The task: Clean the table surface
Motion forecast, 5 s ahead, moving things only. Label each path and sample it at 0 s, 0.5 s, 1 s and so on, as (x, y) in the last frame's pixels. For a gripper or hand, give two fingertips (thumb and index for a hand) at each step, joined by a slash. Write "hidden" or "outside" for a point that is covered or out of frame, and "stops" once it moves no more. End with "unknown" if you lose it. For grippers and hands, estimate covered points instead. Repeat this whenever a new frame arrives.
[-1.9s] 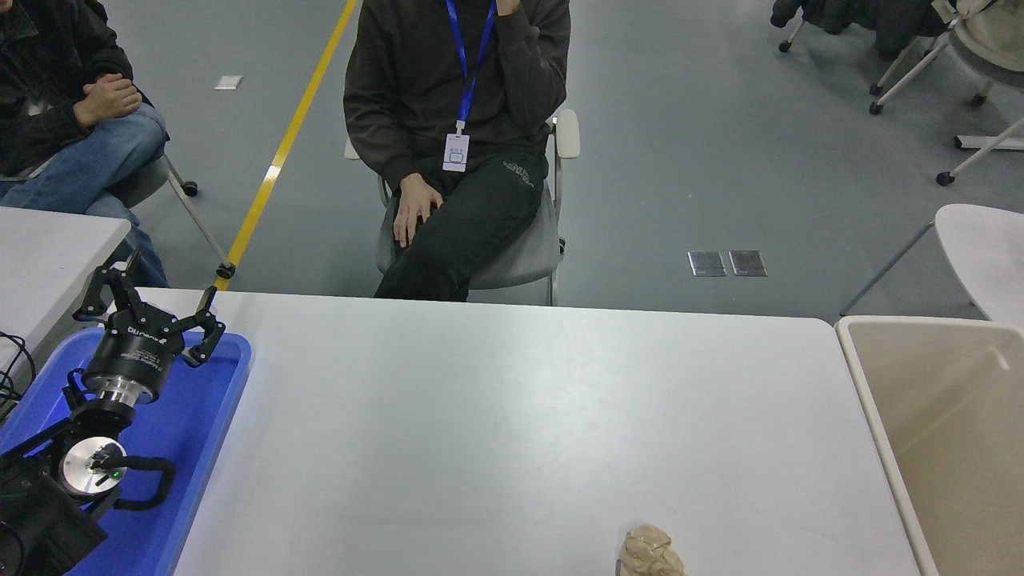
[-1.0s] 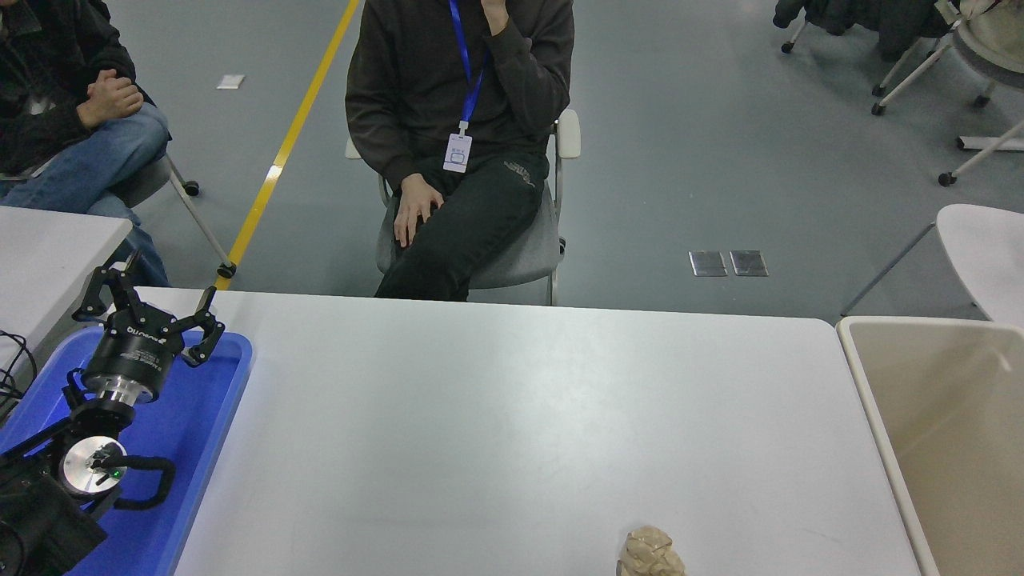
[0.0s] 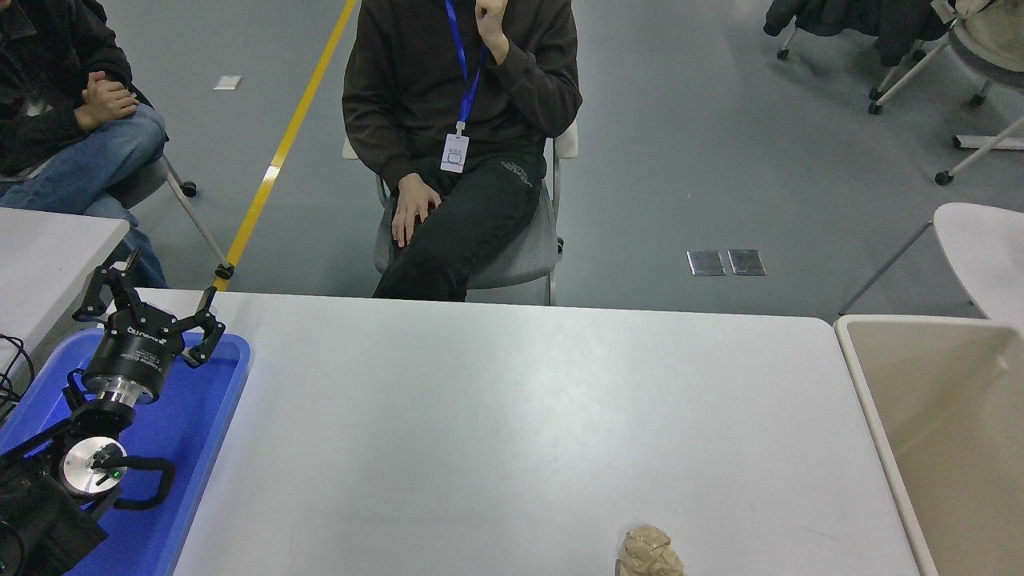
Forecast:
left hand: (438, 205)/(410, 243) (440, 202)/(413, 238) (405, 171)/(386, 192) (397, 155)/(379, 166) (409, 153)/(388, 164) (405, 143)/(385, 148) (403, 143)/(381, 148) (402, 148)/(380, 161) (400, 149)/(379, 171) (396, 133)/(379, 147) (399, 162)/(384, 188)
right hand: (478, 8)/(485, 0) (459, 165)/(448, 189) (476, 171)/(469, 190) (511, 175)/(506, 191) (526, 175)/(520, 191) (527, 170)/(522, 186) (526, 167)/(521, 182) (521, 168)/(516, 182) (515, 168)/(510, 182) stops
robot's right gripper: outside outside (1000, 248)/(919, 285) (889, 269)/(825, 306) (887, 273)/(824, 308) (843, 251)/(793, 300) (807, 254)/(774, 315) (747, 276)/(736, 337) (693, 348)/(707, 392) (633, 468)/(667, 477) (625, 519)/(665, 489)

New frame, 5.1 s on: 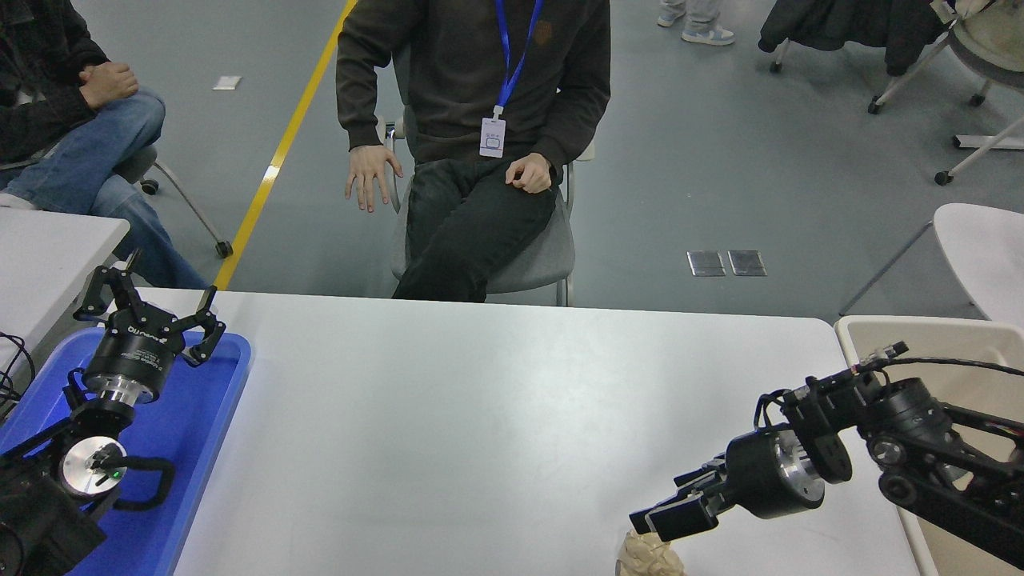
crumpled brown paper ball: (651, 557) (651, 557) (651, 557) (651, 557) (650, 557) (645, 559) (642, 560) (643, 561) (646, 544) (665, 503) (675, 446)
left hand: (400, 173)/(386, 203) (403, 139)/(382, 157) (402, 138)/(384, 167) (400, 174)/(384, 203) (397, 176)/(379, 198) (395, 175)/(378, 196) (390, 173)/(372, 195) (387, 173)/(370, 193) (395, 152)/(381, 166) (390, 155)/(371, 166) (390, 157)/(371, 166)
robot's right gripper: (631, 532)/(670, 495) (599, 572)/(634, 523) (610, 572)/(642, 514) outside/(655, 527) outside/(660, 533) outside/(659, 548) outside/(644, 559) outside (623, 546)/(623, 546) (633, 507)/(633, 507) (641, 431)/(641, 431)

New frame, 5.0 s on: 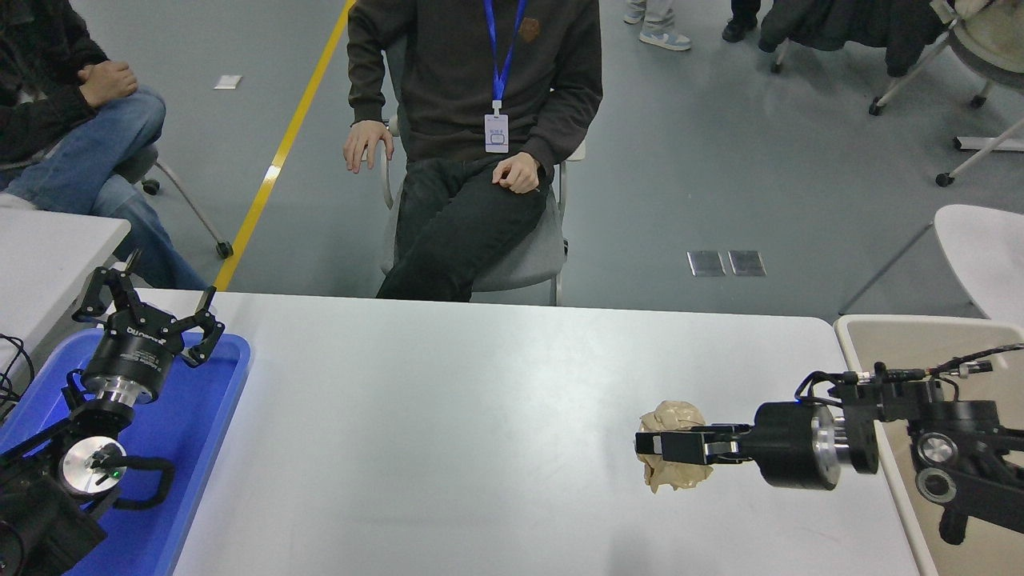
crumpled brown paper ball: (675, 445) (718, 340) (803, 247) (902, 203) (962, 230) (995, 297) (1003, 343) (995, 395) (989, 415) (989, 419) (991, 429)
right hand: (498, 166)/(493, 181) (498, 165)/(493, 179) (502, 168)/(497, 184) (501, 182)/(496, 199) (488, 160)/(482, 174) (534, 11)/(540, 2) (538, 11)/(542, 0) (543, 15)/(546, 0) (548, 8)/(553, 0) (538, 0)/(543, 0) (536, 0)/(542, 0)
robot's right gripper: (641, 430)/(641, 430) (693, 309)/(693, 309) (789, 215)/(789, 215) (906, 174)/(906, 174) (968, 215)/(968, 215) (997, 279)/(997, 279) (1008, 336)/(1008, 336) (998, 385)/(998, 385) (998, 400)/(998, 400) (1003, 404)/(1003, 405) outside/(1022, 443)

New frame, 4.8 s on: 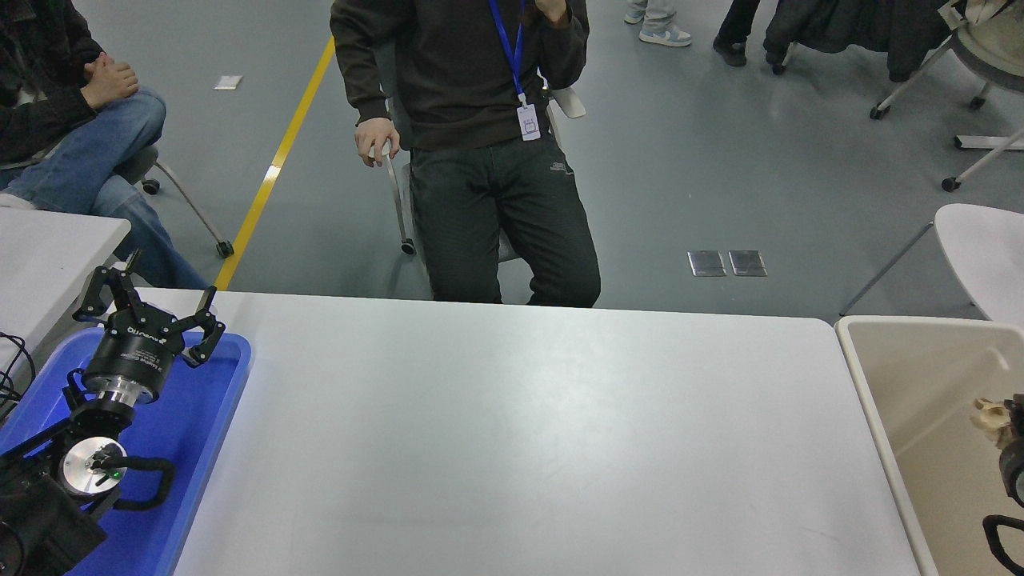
crumpled brown paper ball: (997, 422) (983, 438) hidden hidden hidden hidden hidden hidden hidden hidden hidden
left hand: (392, 155)/(378, 165) (392, 155)/(378, 165) (431, 35)/(407, 10) (431, 132)/(420, 134) (461, 165)/(450, 178) (481, 211)/(475, 227) (480, 224)/(471, 238) (528, 261)/(520, 271) (556, 279)/(548, 291) (567, 285)/(560, 299) (583, 290)/(577, 304)
right hand: (534, 0)/(541, 0) (539, 0)/(544, 0) (530, 41)/(527, 60) (528, 187)/(526, 206) (563, 235)/(565, 254) (720, 204)/(756, 201) (748, 264)/(796, 267) (993, 234)/(1022, 217) (1013, 332)/(1022, 338) (992, 403)/(1021, 429) outside
robot's right gripper: outside/(1015, 441) outside outside outside outside/(953, 332) (952, 285)/(878, 316) (894, 294)/(822, 323) (852, 294)/(785, 326) (857, 298)/(791, 330) (863, 303)/(798, 335) (866, 307)/(801, 339)

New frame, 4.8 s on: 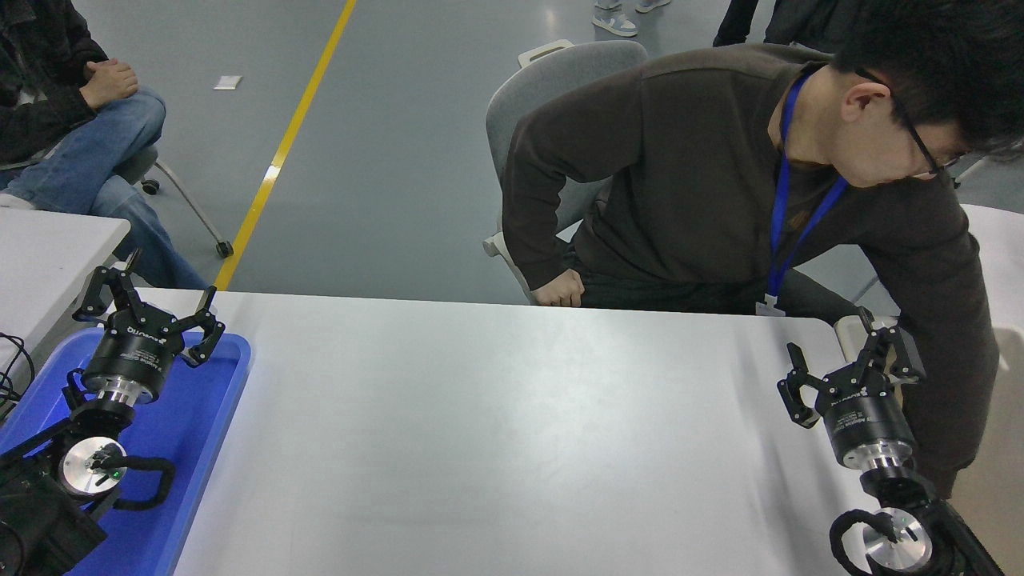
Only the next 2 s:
crumpled brown paper ball: hidden hidden hidden (911, 372) (890, 326)
crinkled foil tray: hidden hidden hidden (963, 411) (947, 368)
right hand: outside outside (979, 552)/(1000, 574) outside (1014, 413)/(1022, 435)
robot's right gripper: (865, 306)/(799, 338) (867, 307)/(801, 339) (880, 307)/(814, 340) (891, 314)/(825, 347) (891, 312)/(824, 345)

